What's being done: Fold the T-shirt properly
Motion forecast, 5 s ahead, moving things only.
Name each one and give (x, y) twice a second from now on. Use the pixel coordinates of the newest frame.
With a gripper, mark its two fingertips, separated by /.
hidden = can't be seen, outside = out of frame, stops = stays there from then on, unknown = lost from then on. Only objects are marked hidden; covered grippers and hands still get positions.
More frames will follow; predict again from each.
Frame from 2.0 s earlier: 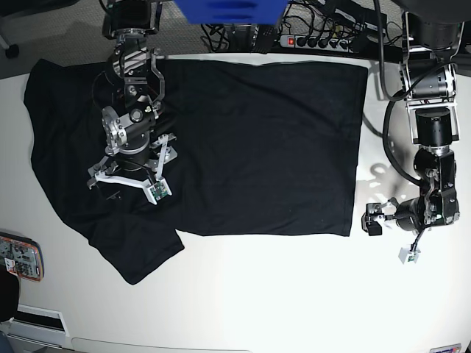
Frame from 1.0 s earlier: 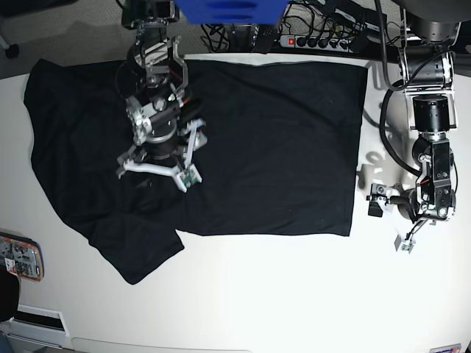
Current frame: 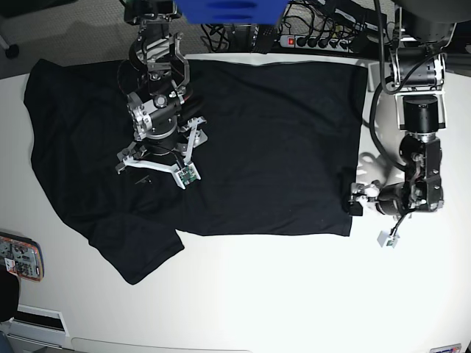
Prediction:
robot's left gripper: (374, 215)/(344, 212) (353, 221)/(323, 220) (333, 226)/(304, 221) (326, 226)/(301, 223) (312, 222)/(311, 222) (310, 221)/(309, 221) (311, 217)/(310, 216) (314, 213)/(313, 213) stops
robot's right gripper: (168, 155)/(135, 169) (168, 155)/(136, 169) (168, 151)/(136, 165) (168, 152)/(136, 167) (168, 160)/(135, 175) (152, 247)/(117, 262) (134, 247)/(105, 260) (131, 246)/(103, 248) (136, 235)/(109, 235) (123, 235)/(122, 235) (104, 247)/(103, 247)

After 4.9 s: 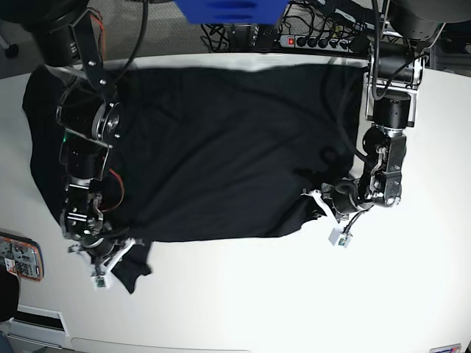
black T-shirt: (185, 156) (173, 164) (174, 159) (174, 154) (175, 149) (170, 138) (166, 135) (167, 133) stops
robot's left gripper: (313, 213)/(312, 213) (323, 210)/(322, 210) (328, 212)/(327, 212) (334, 219)/(333, 218) (325, 198)/(323, 197) (312, 164)/(311, 163) (300, 148)/(299, 147) (304, 137)/(303, 136) (315, 138)/(313, 137) (326, 144)/(307, 128) (327, 184)/(302, 168)
robot's right gripper: (112, 250)/(111, 250) (92, 239)/(91, 239) (79, 225)/(79, 225) (74, 227)/(74, 227) (61, 209)/(60, 209) (52, 185)/(51, 185) (53, 161)/(52, 161) (50, 131)/(50, 131) (61, 128)/(58, 127) (62, 135)/(42, 129) (68, 165)/(49, 159)

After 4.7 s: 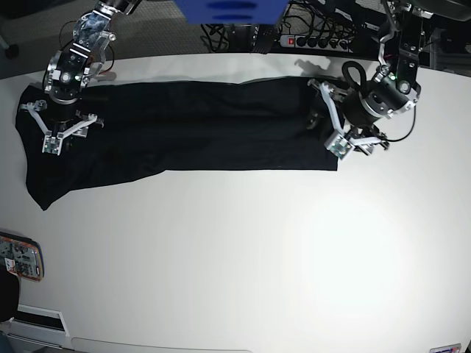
black T-shirt: (169, 132) (170, 132) (170, 133) (174, 132) (174, 132) (175, 132) (175, 132) (175, 131) (175, 131) (174, 131) (204, 140)
robot's left gripper: (330, 153)/(306, 134) (300, 177)/(278, 159) (302, 157)/(280, 144) (327, 161)/(305, 149) (328, 160)/(305, 147) (360, 171)/(338, 162) (390, 144)/(374, 144) (375, 147)/(359, 150) (332, 146)/(316, 147) (315, 141)/(313, 141) (350, 166)/(348, 166)
robot's right gripper: (60, 137)/(40, 131) (56, 177)/(36, 170) (70, 162)/(52, 157) (53, 179)/(34, 173) (33, 203)/(13, 195) (100, 184)/(76, 184) (155, 171)/(131, 175) (152, 170)/(129, 175) stops

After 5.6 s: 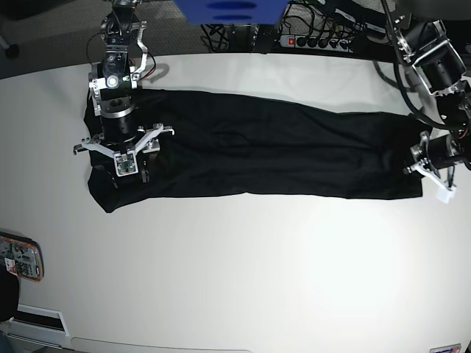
black T-shirt: (247, 149) (228, 149) (218, 148) (208, 147) (201, 146) stops
robot's left gripper: (395, 176)/(394, 177) (351, 206)/(349, 207) (276, 195)/(274, 195) (263, 181)/(259, 181) (232, 176)/(215, 175) (298, 206)/(274, 195) (348, 206)/(322, 198) (369, 184)/(337, 175) (368, 191)/(333, 177) (368, 184)/(334, 170) (368, 183)/(334, 169)
robot's right gripper: (132, 172)/(108, 175) (132, 172)/(107, 175) (132, 172)/(108, 175) (133, 172)/(109, 175) (133, 172)/(109, 175) (110, 171)/(87, 171) (85, 165)/(63, 162) (74, 160)/(52, 157) (99, 159)/(79, 155) (108, 150)/(92, 143) (107, 148)/(92, 140)

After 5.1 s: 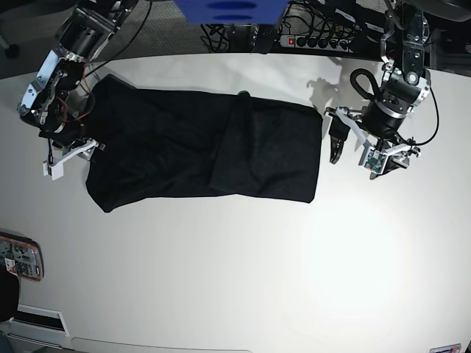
black T-shirt: (200, 146) (200, 146) (200, 146) (200, 146) (202, 146) (203, 144) (195, 149) (174, 158) (163, 165) (176, 167) (192, 164)
robot's right gripper: (103, 147)/(88, 140) (101, 158)/(76, 157) (102, 150)/(80, 140) (116, 147)/(91, 138) (152, 156)/(127, 150) (139, 146)/(137, 145) (122, 155)/(120, 155) (106, 173)/(104, 172) (96, 193)/(94, 193) (125, 213)/(123, 214) (154, 172)/(152, 173)

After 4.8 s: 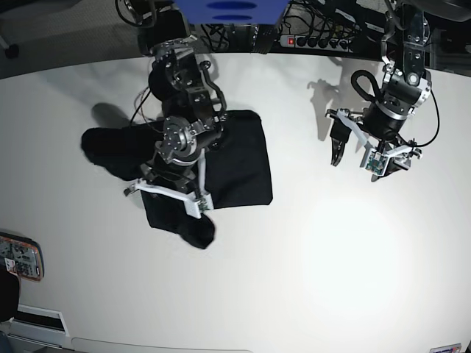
black T-shirt: (188, 167) (198, 161) (220, 166) (218, 166) (225, 160) (240, 154) (247, 149) (253, 146) stops
robot's left gripper: (370, 185)/(336, 171) (370, 184)/(336, 170) (370, 183)/(336, 169) (385, 190)/(350, 175) (386, 189)/(351, 174) (386, 189)/(351, 175) (386, 189)/(352, 175) (386, 189)/(352, 174) (387, 190)/(352, 176) (389, 192)/(355, 177) (302, 150)/(273, 126)
robot's right gripper: (141, 183)/(139, 184) (168, 176)/(166, 177) (217, 196)/(215, 197) (215, 181)/(213, 181) (235, 168)/(233, 169) (268, 154)/(262, 158) (288, 151)/(281, 157) (300, 134)/(276, 160) (298, 115)/(275, 145) (303, 119)/(281, 151) (258, 173)/(226, 198)

